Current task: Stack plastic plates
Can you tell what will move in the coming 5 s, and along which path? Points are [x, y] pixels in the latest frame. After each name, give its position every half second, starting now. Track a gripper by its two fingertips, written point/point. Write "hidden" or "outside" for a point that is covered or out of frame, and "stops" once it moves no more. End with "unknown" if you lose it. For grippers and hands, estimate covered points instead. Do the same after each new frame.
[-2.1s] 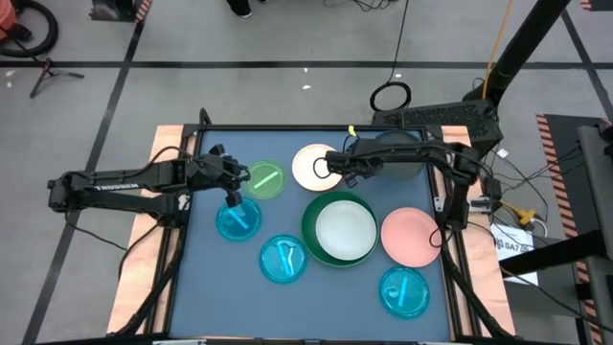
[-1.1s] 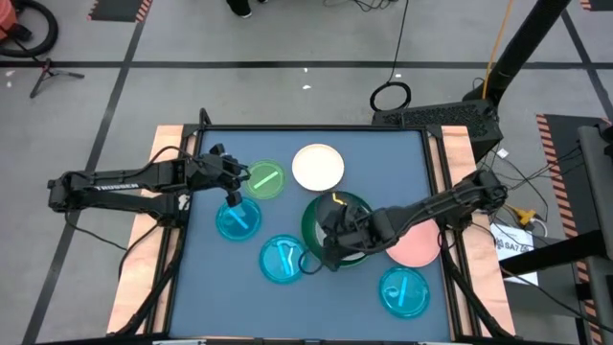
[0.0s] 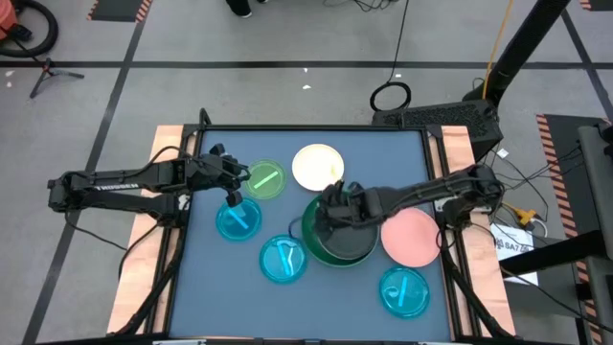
cream plate: [318, 167] [318, 167] [318, 167] [318, 167] [317, 170] [313, 166] [318, 181] [330, 212] [341, 231] [347, 230] [347, 229]
robot's right gripper: [324, 209]/[328, 205] [331, 169]/[335, 165] [337, 167]/[341, 165] [339, 167]/[344, 165] [336, 166]/[340, 165] [335, 161]/[335, 161] [318, 151]/[318, 151] [341, 197]/[341, 197] [347, 205]/[350, 202] [347, 207]/[350, 204] [365, 211]/[368, 208]

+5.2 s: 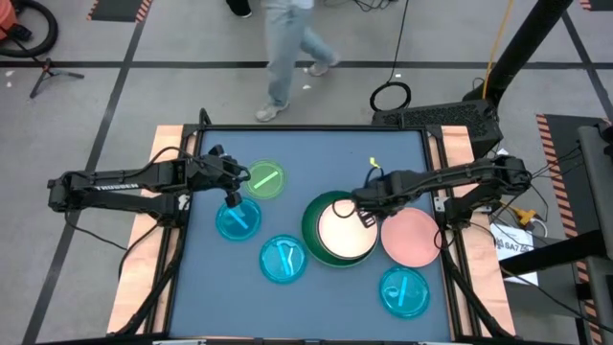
dark gray plate: [346, 229] [346, 229] [346, 229] [346, 229] [346, 229] [346, 229] [346, 229] [345, 229] [341, 228] [329, 224] [327, 225]
cream plate: [347, 229] [347, 229] [347, 229] [347, 229] [347, 229] [347, 229] [347, 229] [346, 228] [342, 227] [329, 223] [327, 224]
pink plate: [411, 237] [411, 237] [411, 237] [411, 237] [411, 237] [411, 237] [411, 236] [409, 233] [403, 228] [389, 213] [379, 193]
large dark green plate: [340, 229] [340, 229] [340, 229] [340, 229] [340, 229] [340, 229] [340, 229] [339, 228] [335, 228] [322, 226] [322, 226]
robot's right gripper: [382, 212]/[386, 210] [388, 210]/[391, 207] [390, 210]/[391, 204] [386, 210]/[388, 200] [384, 209]/[387, 199] [389, 211]/[392, 202] [390, 213]/[392, 205] [387, 213]/[388, 204] [389, 207]/[389, 205] [395, 185]/[395, 185] [391, 163]/[391, 163]

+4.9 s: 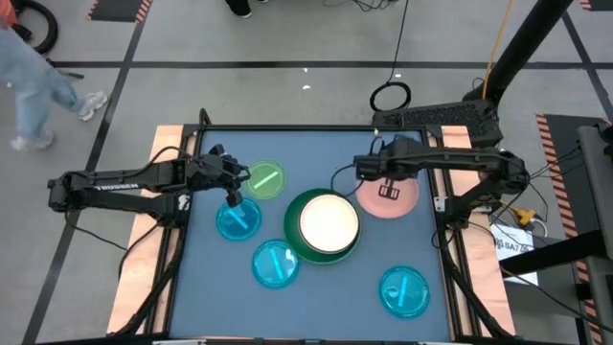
pink plate: [387, 191] [351, 197] [337, 201] [346, 205] [368, 193] [381, 187] [381, 186] [377, 181] [370, 173] [359, 169] [338, 189]
robot's right gripper: [395, 165]/[395, 165] [358, 173]/[359, 173] [350, 181]/[353, 176] [345, 180]/[348, 175] [388, 163]/[390, 161] [396, 164]/[399, 163] [392, 160]/[403, 155] [395, 171]/[406, 167] [393, 171]/[397, 170] [388, 145]/[388, 145] [355, 175]/[355, 175]

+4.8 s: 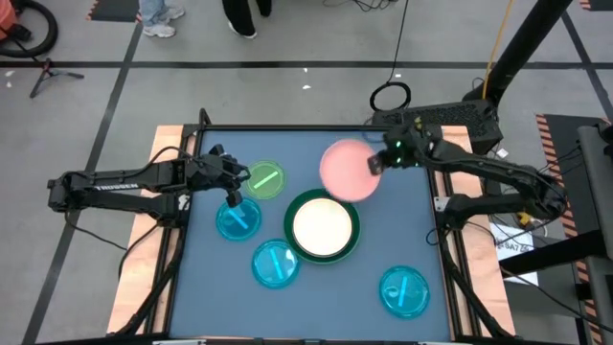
pink plate: [350, 170] [322, 218] [325, 226] [325, 226] [325, 226] [323, 224] stops
robot's left gripper: [248, 168]/[251, 176] [248, 168]/[251, 176] [249, 167]/[252, 175] [249, 167]/[252, 175] [248, 168]/[252, 175] [247, 169]/[251, 175] [247, 169]/[251, 175] [253, 174]/[257, 180] [261, 179]/[265, 184] [255, 163]/[260, 167] [252, 160]/[256, 164]
robot's right gripper: [372, 155]/[372, 155] [340, 194]/[341, 193] [339, 196]/[342, 192] [335, 182]/[339, 177] [337, 193]/[340, 187] [345, 252]/[344, 248] [341, 248]/[341, 247] [340, 209]/[340, 207] [342, 185]/[342, 184] [343, 175]/[344, 174] [345, 175]/[345, 174]

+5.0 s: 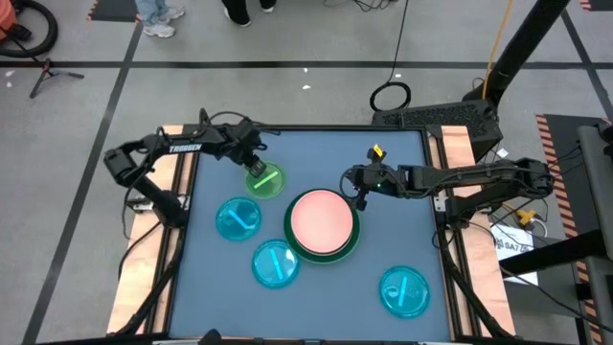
translucent light green plate: [265, 179] [264, 176] [268, 173] [271, 170] [282, 178] [304, 200] [307, 202] [310, 204] [313, 206] [318, 213] [322, 219]
robot's left gripper: [252, 160]/[256, 164] [251, 163]/[255, 168] [252, 164]/[253, 164] [251, 150]/[251, 150] [270, 162]/[270, 162] [287, 182]/[287, 182] [293, 190]/[293, 190] [296, 189]/[296, 189] [296, 188]/[296, 188] [294, 186]/[297, 190] [283, 185]/[285, 190]

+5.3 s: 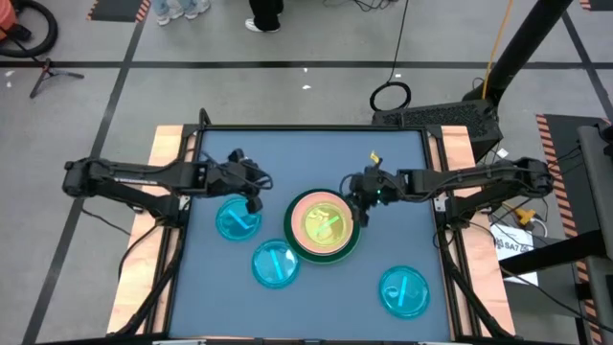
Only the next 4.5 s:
translucent teal plate: [404, 292] [404, 292] [404, 292] [404, 292] [407, 290] [404, 291] [400, 291] [389, 282] [367, 258] [351, 243]
robot's left gripper: [267, 175]/[269, 181] [250, 173]/[252, 178] [237, 168]/[239, 173] stops
robot's right gripper: [342, 199]/[343, 198] [352, 226]/[352, 225] [386, 249]/[387, 247] [400, 269]/[402, 258] [405, 273]/[407, 264] [405, 271]/[406, 266] [405, 269]/[405, 269] [398, 261]/[398, 261] [385, 246]/[385, 245] [363, 220]/[363, 220]

